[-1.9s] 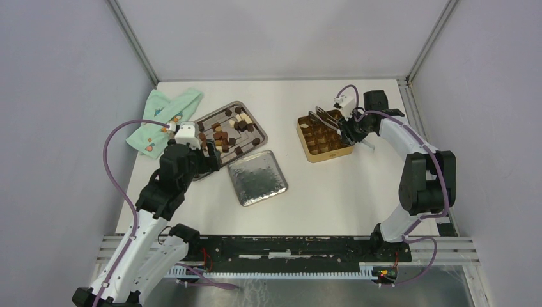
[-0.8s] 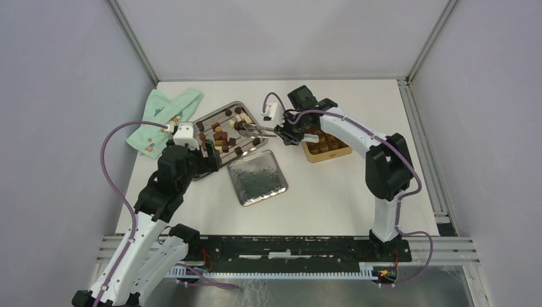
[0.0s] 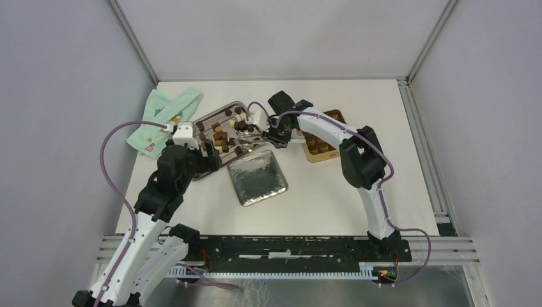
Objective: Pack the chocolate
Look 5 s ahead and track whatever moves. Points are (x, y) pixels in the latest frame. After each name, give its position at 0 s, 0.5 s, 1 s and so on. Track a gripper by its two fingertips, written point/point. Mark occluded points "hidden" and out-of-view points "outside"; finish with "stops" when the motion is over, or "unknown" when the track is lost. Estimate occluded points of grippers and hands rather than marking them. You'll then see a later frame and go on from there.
metal tongs: (269, 140) (265, 142) (263, 140) (264, 141) (272, 140) (306, 132) (329, 129) (351, 126) (353, 130) stops
dark chocolate piece: (232, 142) (232, 142) (232, 142) (232, 142) (238, 138) (270, 119) (297, 113) (325, 106) (327, 110) (326, 113) (326, 116)
robot's right gripper: (277, 147)/(278, 140) (272, 148)/(273, 140) (268, 146)/(270, 138) (268, 146)/(270, 140) (273, 145)/(275, 139) (320, 137)/(323, 131) (348, 134)/(353, 130) (352, 138)/(357, 134) (353, 141)/(358, 138) stops

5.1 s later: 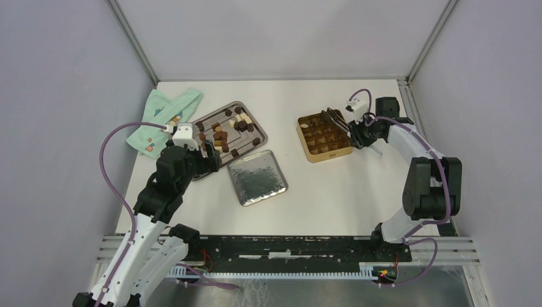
metal tongs: (351, 131) (349, 131) (335, 133) (303, 143) (268, 142) (261, 143) (257, 143) (254, 144) (254, 145) (257, 143) (273, 142)
brown chocolate piece: (225, 148) (225, 148) (225, 148) (225, 148) (225, 148) (225, 148) (225, 148) (225, 148) (225, 148) (226, 145) (237, 137)
robot's right gripper: (351, 144)/(357, 140) (349, 144)/(354, 139) (335, 144)/(339, 138) (306, 153)/(307, 145) (276, 150)/(276, 142) (269, 151)/(270, 144) (264, 151)/(266, 144) (263, 154)/(264, 147) (262, 154)/(263, 148) (262, 149)/(263, 144) (279, 150)/(281, 145)

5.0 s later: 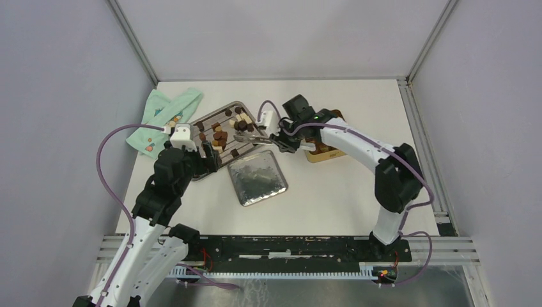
metal tongs: (274, 142) (352, 121) (357, 126) (360, 129) (359, 129) (359, 129) (358, 128) stops
brown chocolate piece: (238, 137) (326, 98) (332, 104) (336, 109) (335, 114) stops
robot's left gripper: (193, 151)/(217, 151) (193, 151)/(216, 151) (193, 151)/(217, 151) (193, 151)/(216, 151) (193, 151)/(216, 151) (193, 151)/(216, 151) (193, 151)/(216, 151) (201, 151)/(225, 152) (250, 153)/(269, 148) (289, 135)/(302, 131) (295, 134)/(306, 131)
robot's right gripper: (281, 149)/(283, 143) (350, 131)/(354, 128) (359, 138)/(364, 135) (357, 141)/(362, 139) (357, 142)/(363, 139) (357, 142)/(363, 139) (355, 141)/(361, 138) (354, 139)/(359, 136) stops

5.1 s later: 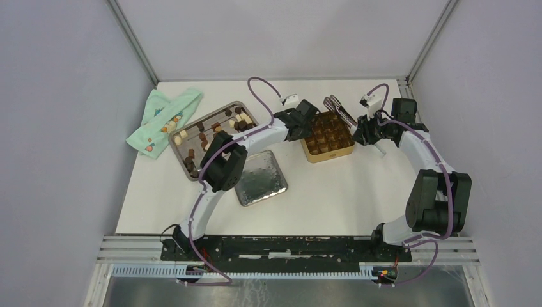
metal tongs: (355, 126) (355, 125) (356, 123) (359, 122) (361, 123) (359, 124) (335, 126) (280, 136) (266, 136) (261, 139) (258, 141)
gold chocolate box: (325, 137) (318, 141) (313, 149) (315, 151) (321, 149) (321, 153) stops
dark chocolate piece: (326, 117) (321, 121) (321, 130) (325, 133) (328, 129) (326, 134) (326, 134) hidden hidden hidden hidden
brown chocolate piece: (335, 114) (329, 119) (329, 130) (333, 133) (337, 128) (335, 133) (335, 133) hidden hidden hidden hidden
robot's left gripper: (296, 136)/(305, 133) (296, 135)/(296, 135) (284, 138)/(284, 138) (287, 142)/(287, 142) (296, 143)/(296, 143) (290, 148)/(301, 146) (248, 134)/(271, 134) (195, 150)/(220, 147) (187, 149)/(213, 146) stops
robot's right gripper: (352, 137)/(357, 134) (352, 137)/(357, 134) (354, 133)/(359, 129) (354, 134)/(360, 130) (358, 134)/(364, 130) (358, 134)/(363, 131) (333, 137)/(338, 132) (282, 146)/(283, 139) (274, 145)/(276, 138) (267, 147)/(268, 140) (265, 149)/(266, 141)

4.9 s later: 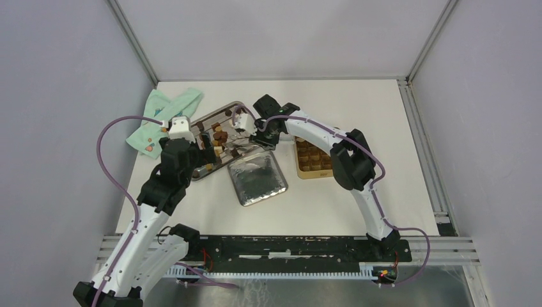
metal tongs: (258, 141) (256, 140) (254, 140) (257, 137) (276, 138) (321, 140) (329, 146) (336, 145) (338, 145) (339, 148) (340, 156)
brown chocolate piece: (223, 142) (223, 142) (223, 142) (222, 137) (239, 133) (284, 126) (294, 130) (302, 126) (304, 126) (305, 129) (306, 138)
robot's right gripper: (266, 149)/(267, 141) (262, 148)/(263, 140) (260, 148)/(261, 142) (263, 146)/(264, 140) (283, 147)/(284, 141) (326, 153)/(329, 147) (333, 157)/(336, 152) (339, 155)/(342, 150) (340, 155)/(343, 150) (342, 157)/(345, 153) (343, 167)/(346, 162)

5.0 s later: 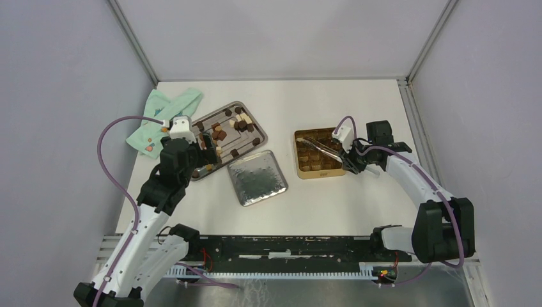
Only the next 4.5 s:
metal tongs: (340, 157) (339, 157) (338, 158) (323, 153) (288, 144) (259, 144) (253, 145) (249, 146) (250, 146) (258, 142)
robot's right gripper: (343, 167)/(346, 162) (340, 168)/(342, 163) (339, 169)/(343, 162) (334, 166)/(337, 160) (291, 151)/(292, 143) (265, 149)/(266, 142) (263, 151)/(264, 144) (257, 152)/(258, 143) (257, 151)/(257, 146) (268, 146)/(269, 140)

